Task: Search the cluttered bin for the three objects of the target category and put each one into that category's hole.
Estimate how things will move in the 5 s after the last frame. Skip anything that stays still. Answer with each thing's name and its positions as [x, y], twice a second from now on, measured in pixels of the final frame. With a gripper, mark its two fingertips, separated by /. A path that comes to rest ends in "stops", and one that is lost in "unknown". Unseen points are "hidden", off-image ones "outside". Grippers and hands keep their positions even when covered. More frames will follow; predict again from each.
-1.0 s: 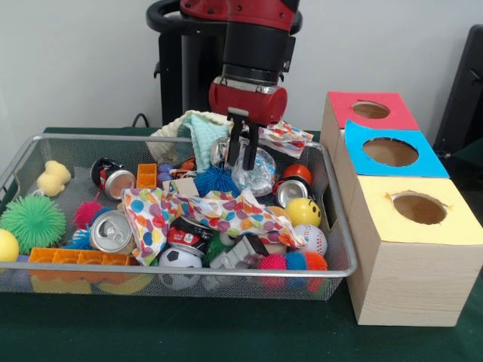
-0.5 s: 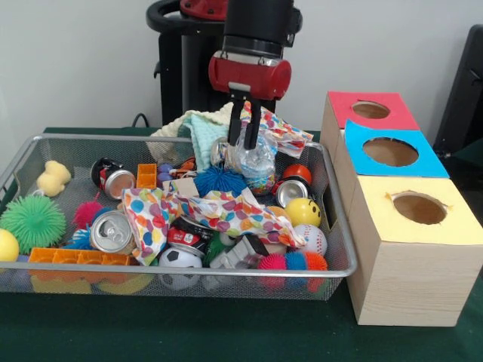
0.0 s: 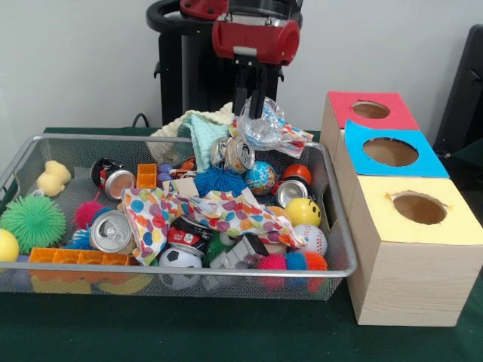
crushed clear plastic bottle: [260, 123] [286, 102] [319, 90] [351, 85] [373, 81] [375, 97] [367, 116] [366, 123] [378, 133] [382, 140] [383, 146]
gripper: [244, 113]/[239, 112] [268, 87]/[262, 86] [308, 79]/[302, 78] [342, 72]/[335, 72] [361, 67]/[355, 67] [366, 89]/[361, 88] [354, 108]/[349, 107] [355, 118]/[349, 117] [369, 127]/[365, 126] [370, 136]/[366, 135] [379, 139]/[352, 133]

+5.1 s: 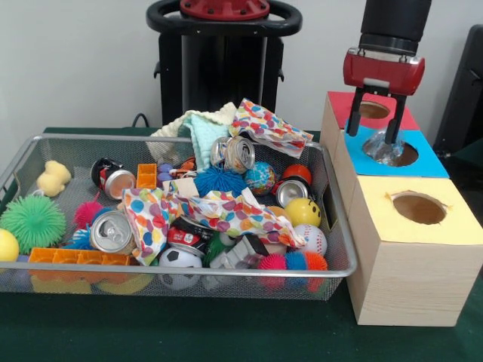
gripper: [378, 139]/[351, 133] [379, 140]/[352, 134] [384, 120]/[355, 114] [374, 75]/[352, 73] [309, 56]/[309, 56] [242, 68]/[242, 68] [213, 91]/[213, 91] [218, 105]/[218, 105] [220, 110]/[220, 110] [217, 111]/[217, 111] [214, 129]/[214, 129]

